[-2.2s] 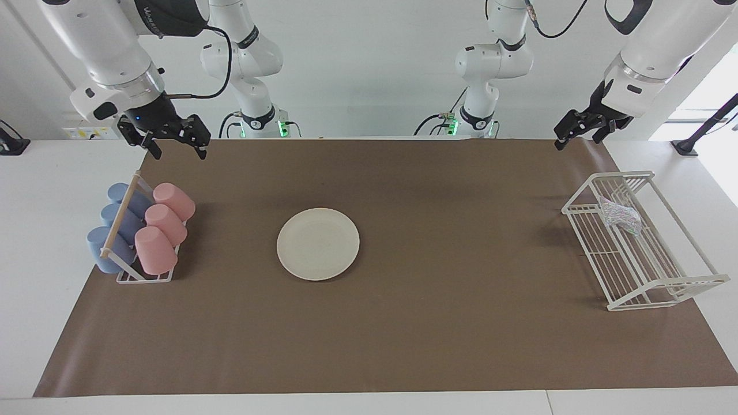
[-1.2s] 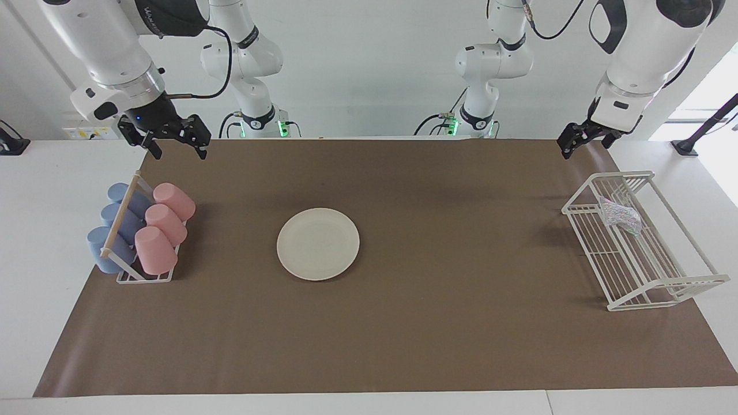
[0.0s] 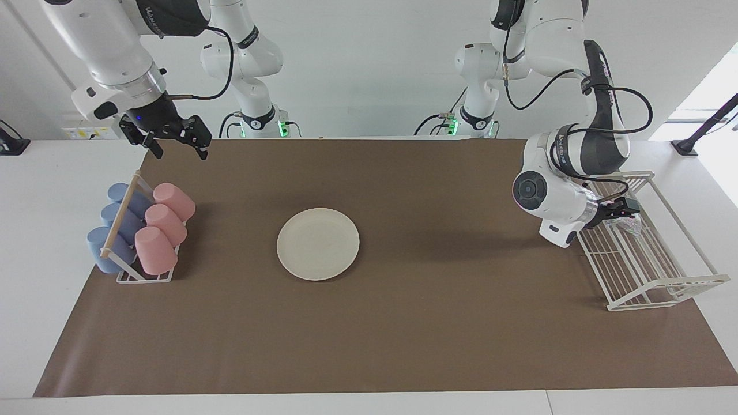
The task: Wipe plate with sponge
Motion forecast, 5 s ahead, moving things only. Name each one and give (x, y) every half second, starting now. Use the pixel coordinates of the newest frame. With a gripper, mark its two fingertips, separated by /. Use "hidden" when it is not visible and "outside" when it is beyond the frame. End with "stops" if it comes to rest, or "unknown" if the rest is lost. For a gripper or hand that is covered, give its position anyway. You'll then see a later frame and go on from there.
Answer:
silvery mesh sponge: (620, 214) (622, 215) (624, 216) (589, 210) (526, 196) (483, 174) (445, 147) (416, 124) (399, 110) (395, 104) (394, 102)
robot's left gripper: (594, 225)/(633, 214) (602, 224)/(626, 213) (613, 219)/(616, 218) (594, 216)/(596, 215) (528, 199)/(529, 198) (496, 175)/(497, 175) (461, 146)/(461, 147) (433, 125)/(433, 127) (409, 110)/(409, 112) stops
robot's right gripper: (162, 156)/(204, 157) (163, 156)/(204, 157) (164, 156)/(206, 157) (166, 155)/(206, 159) (194, 148)/(228, 161) (271, 122)/(292, 146) (308, 107)/(324, 132) (314, 104)/(330, 129) (336, 96)/(350, 121) (378, 84)/(388, 107) (387, 86)/(396, 108)

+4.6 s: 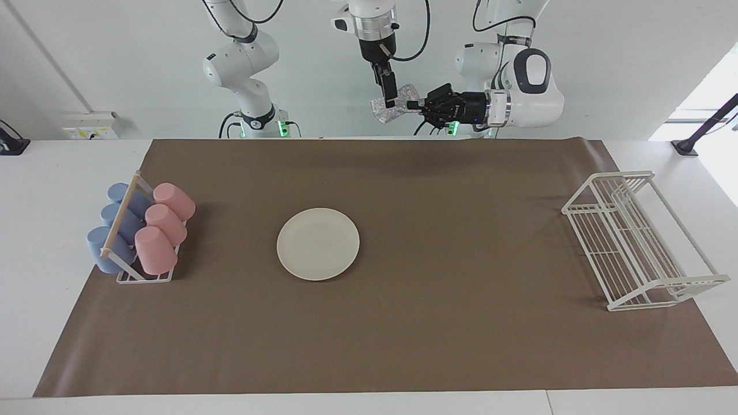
silvery mesh sponge: (394, 104) (394, 102) (394, 101) (394, 100) (393, 100) (377, 137) (343, 204) (335, 231) (321, 242) stops
robot's left gripper: (409, 105)/(409, 107) (409, 104)/(408, 106) (409, 103)/(408, 104) (408, 101)/(408, 103) (410, 95)/(408, 107) (419, 92)/(416, 116) (433, 108)/(438, 128) (446, 127)/(460, 140) (468, 146)/(490, 155) (487, 160)/(513, 163) (487, 162)/(514, 163)
robot's right gripper: (382, 83)/(392, 106) (389, 87)/(398, 108) (389, 93)/(398, 114) (392, 103)/(396, 111) (393, 106)/(394, 108) (366, 137)/(367, 139) (338, 219)/(340, 222) (337, 235)/(338, 237) (320, 245)/(321, 248) (308, 251)/(309, 253) (334, 242)/(336, 243)

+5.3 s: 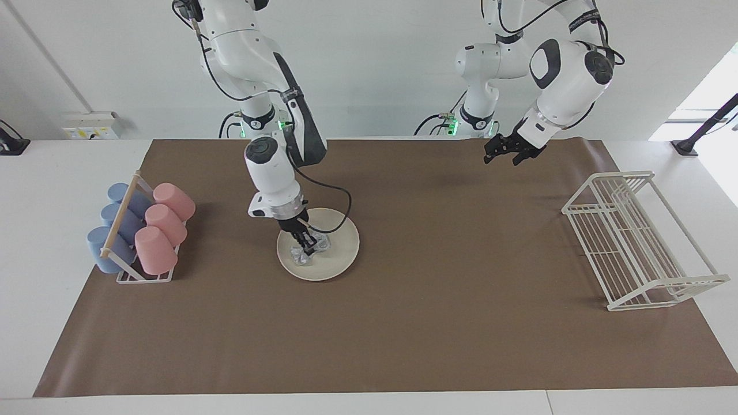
silvery mesh sponge: (310, 249) (319, 246) (343, 236) (351, 208) (348, 143) (356, 111) (363, 112) (366, 112) (367, 112) (371, 119) (399, 150)
robot's left gripper: (487, 162)/(514, 163) (487, 162)/(514, 163) (488, 163)/(514, 164) (486, 163)/(511, 164) (459, 151)/(471, 159) (424, 117)/(428, 131) (384, 107)/(392, 121) (375, 108)/(381, 117) (377, 111)/(378, 112) (381, 114)/(381, 115) (408, 147)/(409, 147)
robot's right gripper: (309, 252)/(311, 254) (315, 250)/(317, 252) (340, 241)/(341, 243) (349, 215)/(350, 217) (343, 142)/(345, 145) (353, 119)/(355, 121) (360, 120)/(361, 123) (363, 119)/(364, 121) (363, 119)/(365, 122) (340, 117)/(356, 135) (271, 146)/(305, 154)

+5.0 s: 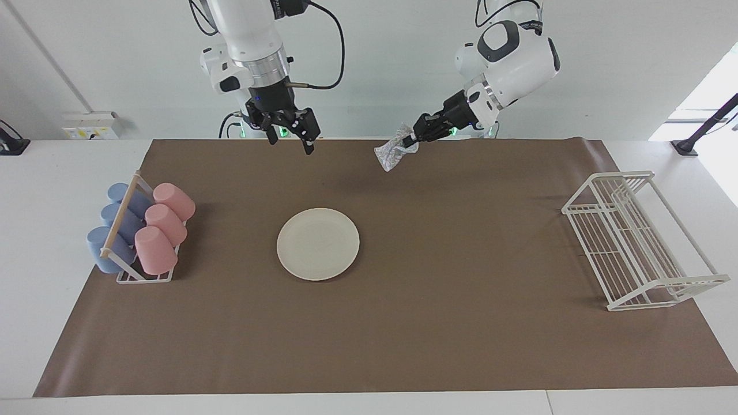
silvery mesh sponge: (395, 149) (431, 166) (477, 180) (515, 182) (553, 187) (595, 196) (620, 205) (618, 209) stops
robot's left gripper: (406, 144)/(407, 144) (435, 167)/(436, 166) (479, 175)/(481, 175) (515, 177)/(517, 177) (547, 185)/(549, 184) (591, 191)/(593, 189) (620, 203)/(621, 201) (611, 208)/(613, 207) (605, 211)/(612, 207) (591, 219)/(620, 199) (580, 221)/(610, 200)
robot's right gripper: (276, 143)/(310, 153) (212, 162)/(252, 161) (181, 155)/(222, 153) (170, 150)/(212, 150) (162, 153)/(204, 153) stops

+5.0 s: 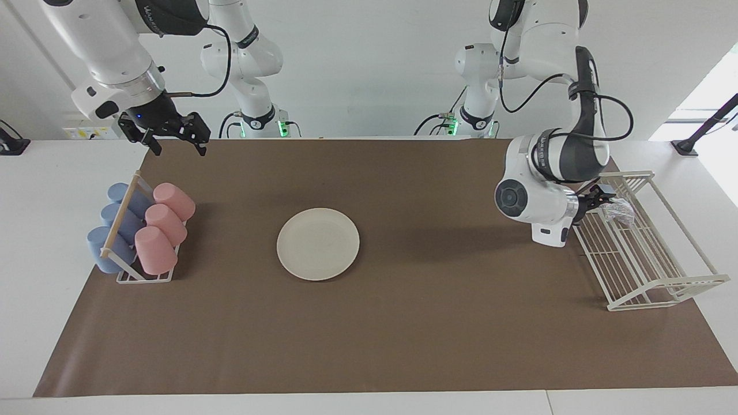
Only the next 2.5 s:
robot's left gripper: (579, 221)/(610, 200) (571, 190)/(604, 167) (558, 152)/(591, 138) (552, 143)/(583, 132) (551, 147)/(585, 139) (551, 148)/(585, 141)

